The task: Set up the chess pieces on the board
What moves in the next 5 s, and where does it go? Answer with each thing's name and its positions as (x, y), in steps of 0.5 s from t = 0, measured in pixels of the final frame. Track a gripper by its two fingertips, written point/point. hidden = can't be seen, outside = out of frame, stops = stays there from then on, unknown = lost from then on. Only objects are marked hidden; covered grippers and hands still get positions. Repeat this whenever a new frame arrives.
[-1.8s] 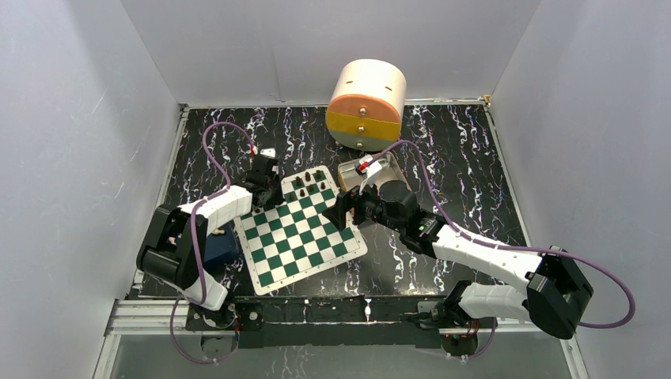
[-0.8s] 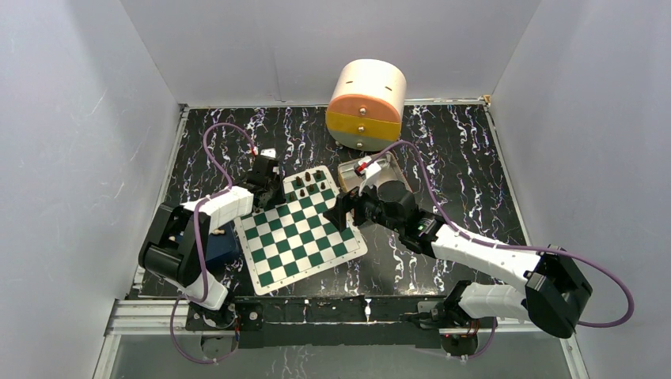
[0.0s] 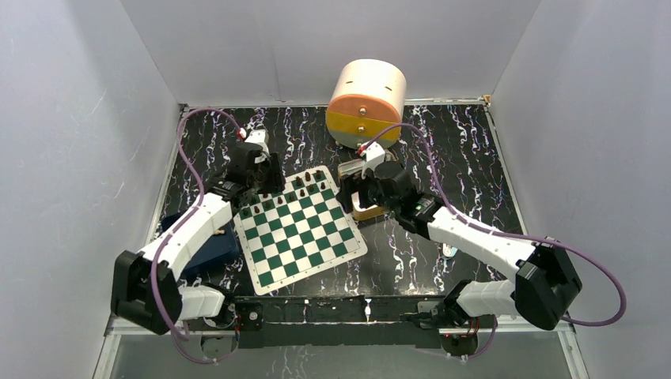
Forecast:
gold metal tin: (374, 186) (374, 186) (374, 186) (374, 186) (374, 186) (374, 186) (374, 186) (374, 186) (382, 187) (391, 189) (391, 189)
robot's left gripper: (268, 181)/(283, 180) (257, 189)/(284, 190) (248, 204)/(279, 205) (254, 206)/(283, 210) (258, 208)/(286, 212) (258, 208)/(286, 212) stops
robot's right gripper: (337, 195)/(361, 184) (358, 180)/(373, 175) (357, 186)/(370, 183) (357, 197)/(368, 193) (358, 201)/(367, 197) (376, 185)/(381, 184) (387, 176)/(406, 172) (399, 174)/(408, 172) (408, 179)/(410, 179) (420, 193)/(424, 194) (411, 188)/(425, 188)

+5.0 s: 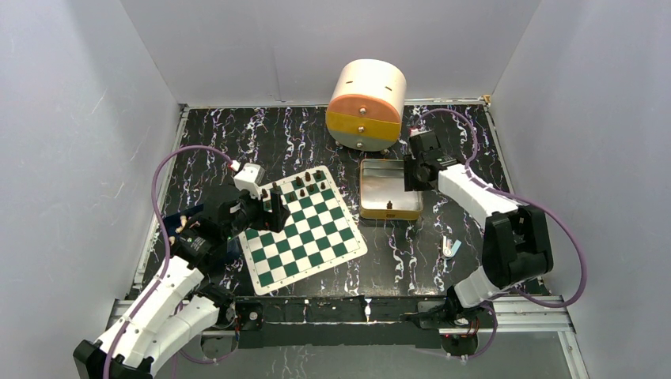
gold metal tin: (391, 189) (391, 189) (390, 191) (388, 191) (386, 189) (384, 187) (380, 185) (374, 184) stops
dark brown chess piece: (389, 204) (389, 204) (388, 206) (384, 205) (377, 200) (369, 195) (362, 192) (357, 192) (355, 189) stops
robot's right gripper: (409, 187)/(424, 187) (399, 174)/(410, 165) (398, 169)/(407, 155) (402, 170)/(404, 167) (415, 185)/(416, 185) (420, 190)/(420, 190) (411, 187)/(411, 187) (406, 182)/(406, 182) (404, 180)/(404, 180) (403, 179)/(403, 179) (401, 173)/(406, 171)

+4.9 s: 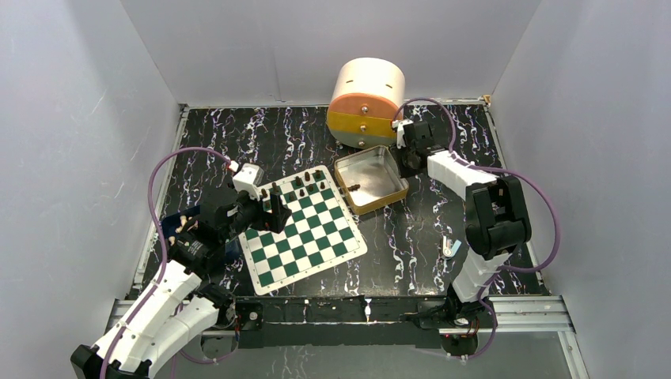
dark brown chess piece: (353, 187) (353, 187) (353, 187) (353, 187) (353, 187) (353, 187) (353, 187) (353, 187) (357, 173) (353, 160) (329, 181)
robot's left gripper: (263, 202)/(291, 210) (257, 201)/(286, 208) (248, 202)/(279, 208) (246, 202)/(277, 207) (245, 202)/(277, 207) (243, 201)/(275, 206) (242, 201)/(274, 206) (241, 201)/(273, 205) (242, 204)/(275, 208) (253, 208)/(279, 209) (286, 193)/(305, 191)
robot's right gripper: (400, 173)/(405, 172) (396, 161)/(399, 161) (370, 168)/(371, 170) (356, 178)/(360, 183) (357, 179)/(361, 186) (356, 178)/(360, 186) (355, 182)/(359, 190) (356, 185)/(358, 188) (363, 172)/(366, 175) (356, 144)/(360, 144) (327, 181)/(330, 178)

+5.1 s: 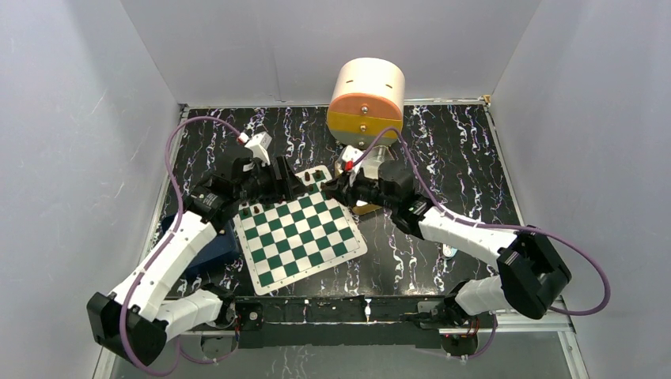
dark brown chess piece: (322, 189) (310, 193) (311, 193) (311, 193) (311, 196) (309, 203) (309, 207) (309, 209) (307, 215) (301, 224) (296, 235)
robot's left gripper: (288, 191)/(306, 188) (294, 190)/(307, 188) (297, 191)/(310, 189) (304, 192)/(314, 191) (305, 192)/(314, 192) (306, 200)/(310, 200) (305, 204)/(309, 204) (305, 214)/(306, 214) (289, 206)/(299, 204) (269, 190)/(281, 186) (267, 190)/(279, 186)
robot's right gripper: (322, 188)/(324, 184) (309, 195)/(311, 190) (310, 194)/(312, 189) (309, 195)/(311, 191) (308, 197)/(310, 193) (307, 203)/(308, 198) (308, 208)/(309, 204) (309, 209)/(310, 204) (308, 215)/(310, 211) (301, 223)/(302, 219) (293, 234)/(294, 230)

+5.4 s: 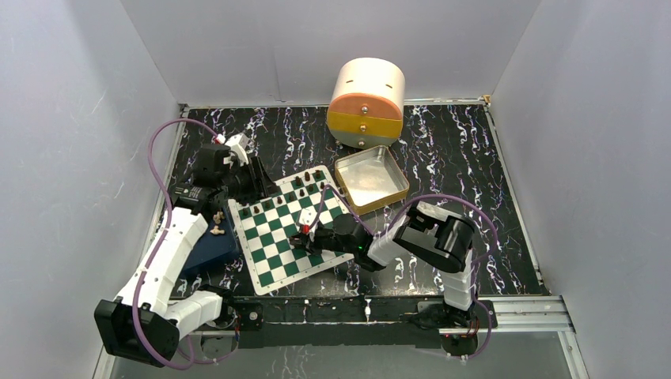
dark brown chess piece: (295, 242) (296, 243) (298, 244) (298, 244) (298, 244) (298, 244) (298, 243) (295, 221) (292, 199) (290, 182) (286, 181)
robot's left gripper: (265, 192)/(278, 189) (263, 201)/(276, 198) (264, 206)/(278, 203) (264, 208)/(277, 206) (281, 219)/(295, 220) (294, 228)/(306, 231) (294, 235)/(305, 237) (295, 238)/(300, 239) (300, 215)/(305, 216) (286, 178)/(291, 179) (281, 170)/(286, 170)
robot's right gripper: (289, 240)/(291, 236) (290, 241)/(292, 236) (297, 247)/(299, 239) (298, 237)/(305, 220) (321, 226)/(342, 203) (340, 214)/(365, 195) (344, 214)/(370, 197) (344, 215)/(370, 198) (344, 215)/(371, 198) (344, 217)/(370, 199) (345, 220)/(371, 202)

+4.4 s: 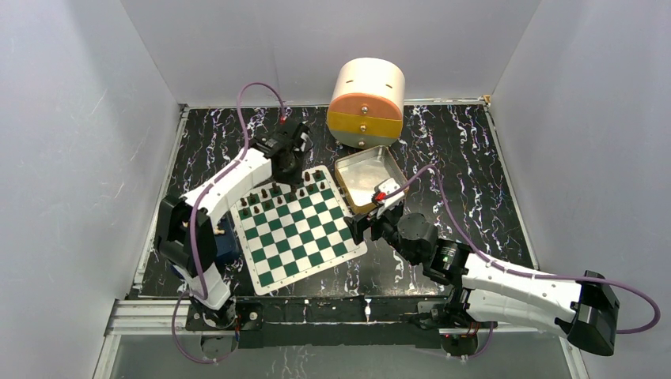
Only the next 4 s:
robot's left gripper: (290, 183)/(295, 183) (281, 172)/(285, 172) (280, 178)/(285, 178) (282, 178)/(287, 178) (281, 181)/(287, 181) (279, 183)/(291, 184) (272, 153)/(291, 152) (248, 186)/(277, 184) (254, 210)/(280, 207)
robot's right gripper: (345, 216)/(371, 199) (345, 219)/(370, 201) (345, 221)/(370, 203) (344, 222)/(369, 204) (344, 222)/(369, 204) (343, 221)/(369, 205) (332, 223)/(358, 213) (328, 218)/(356, 213) (341, 210)/(370, 206)

